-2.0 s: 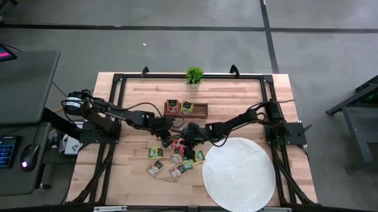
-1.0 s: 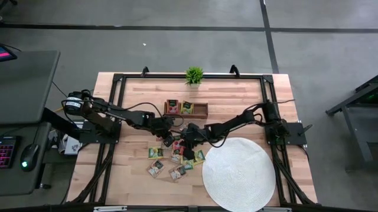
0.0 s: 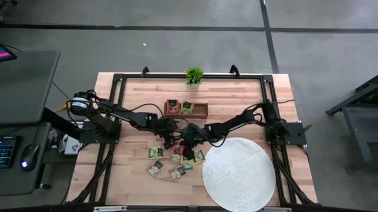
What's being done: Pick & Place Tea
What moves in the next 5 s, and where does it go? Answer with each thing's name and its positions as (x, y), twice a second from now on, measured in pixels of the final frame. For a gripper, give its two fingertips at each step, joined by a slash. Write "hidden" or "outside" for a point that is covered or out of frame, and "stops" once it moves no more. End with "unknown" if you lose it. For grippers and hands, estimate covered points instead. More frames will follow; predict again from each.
yellow-green tea bag: (177, 140) hidden hidden hidden hidden hidden hidden hidden hidden hidden (187, 108)
pink tea bag: (178, 147) (178, 148) (178, 148) (178, 148) (178, 148) (181, 146) (184, 146) (191, 147) stops
robot's left gripper: (174, 133)/(176, 140) (175, 134)/(176, 141) (177, 136)/(178, 143) (177, 139)/(177, 144) (176, 142)/(176, 142) (177, 141)/(177, 141) (179, 136)/(179, 136) (179, 122)/(179, 122) (172, 108)/(172, 108) (174, 99)/(174, 99) (171, 103)/(171, 103)
robot's right gripper: (180, 145)/(180, 145) (180, 146)/(180, 146) (180, 146)/(180, 146) (180, 146)/(180, 146) (180, 145)/(180, 145) (180, 145)/(180, 145) (186, 142)/(186, 142) (200, 139)/(200, 139) (204, 144)/(204, 144) (206, 148)/(206, 148) (206, 148)/(206, 148)

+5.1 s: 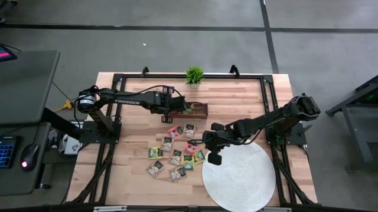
pink tea bag: (175, 132) (175, 132) (175, 132) (175, 132) (175, 132) (175, 132) (176, 133) (177, 134) (178, 134) (181, 136) (183, 138)
robot's left gripper: (172, 103)/(172, 103) (172, 103)/(172, 103) (173, 103)/(173, 103) (175, 103)/(174, 104) (171, 105)/(171, 108) (170, 125)/(170, 125) (171, 135)/(171, 135) (170, 133)/(170, 133) (172, 131)/(172, 131) (175, 135)/(175, 135) (175, 140)/(175, 140)
robot's right gripper: (206, 148)/(206, 148) (206, 148)/(206, 148) (205, 148)/(205, 148) (205, 148)/(205, 148) (205, 148)/(205, 148) (196, 141)/(196, 141) (191, 145)/(191, 145) (189, 146)/(189, 146) (189, 146)/(189, 146) (189, 146)/(189, 146) (192, 144)/(193, 143)

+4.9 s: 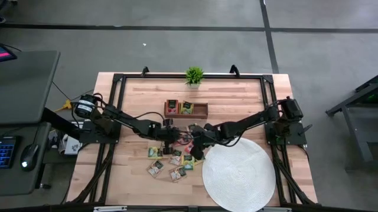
robot's left gripper: (175, 140)/(175, 140) (175, 141)/(175, 141) (176, 141)/(176, 141) (176, 141)/(176, 141) (176, 142)/(176, 142) (172, 137)/(172, 137) (183, 136)/(183, 136) (192, 121)/(192, 121) (198, 115)/(199, 119) (198, 112)/(199, 120) (202, 118)/(202, 125)
robot's right gripper: (193, 144)/(193, 143) (186, 142)/(189, 139) (182, 143)/(187, 140) (185, 142)/(187, 141) (186, 142)/(186, 142) (187, 145)/(187, 145) (197, 133)/(197, 133) (208, 121)/(208, 121) (213, 119)/(213, 119) (207, 119)/(207, 119) (205, 119)/(205, 119)

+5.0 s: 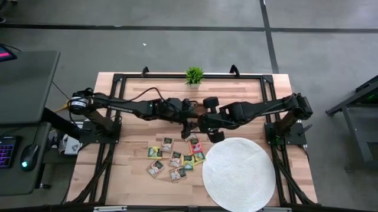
robot's left gripper: (202, 118)/(202, 125) (203, 119)/(203, 121) (202, 119)/(202, 119) (191, 117)/(191, 117) (180, 105)/(180, 105) (176, 103)/(176, 103) (174, 103)/(174, 103) (171, 99)/(173, 103) (170, 94)/(173, 99) (175, 109)/(176, 115) (167, 131)/(168, 137)
robot's right gripper: (205, 119)/(205, 119) (205, 120)/(205, 119) (206, 117)/(206, 116) (220, 114)/(221, 108) (224, 125)/(226, 118) (221, 127)/(224, 121) (221, 127)/(223, 120) (220, 127)/(222, 120) (210, 132)/(211, 125) (197, 142)/(198, 136) (187, 147)/(188, 141)

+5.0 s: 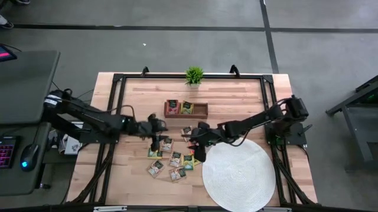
beige tea bag: (167, 144) (167, 144) (167, 144) (168, 146) (170, 151) (172, 152) (172, 151) (172, 149) (173, 147) (179, 142) (188, 135)
robot's left gripper: (168, 131)/(169, 137) (161, 143)/(162, 145) (166, 149)/(167, 149) (165, 151)/(165, 151) (162, 158)/(162, 158) (165, 155)/(165, 155) (165, 155)/(165, 155) (167, 152)/(167, 152) (168, 151)/(168, 151) (169, 151)/(169, 151) (166, 134)/(166, 138)
robot's right gripper: (188, 147)/(189, 141) (180, 141)/(181, 135) (183, 141)/(184, 136) (183, 143)/(185, 138) (180, 152)/(180, 146) (178, 150)/(180, 145) (176, 148)/(180, 145) (176, 151)/(179, 148) (177, 151)/(179, 149) (178, 150)/(178, 150) (181, 149)/(181, 149)

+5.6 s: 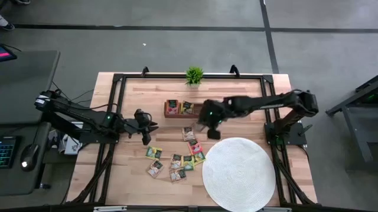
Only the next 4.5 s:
beige tea bag: (200, 125) hidden hidden (200, 110) (200, 110) hidden hidden hidden (200, 110) (200, 110)
robot's left gripper: (157, 124)/(158, 127) (159, 124)/(160, 126) (159, 124)/(160, 126) (159, 125)/(160, 128) (158, 125)/(159, 128) (157, 128)/(158, 130) (153, 139)/(153, 142) (147, 150)/(148, 153) (151, 155)/(152, 158) (152, 153)/(153, 156)
robot's right gripper: (203, 125)/(203, 125) (210, 107)/(210, 107) (205, 101)/(205, 101) (205, 103)/(205, 103) (204, 105)/(204, 105) (204, 106)/(203, 103) (202, 113)/(200, 107) (170, 140)/(170, 133) (167, 157)/(167, 151) (163, 154)/(167, 150)

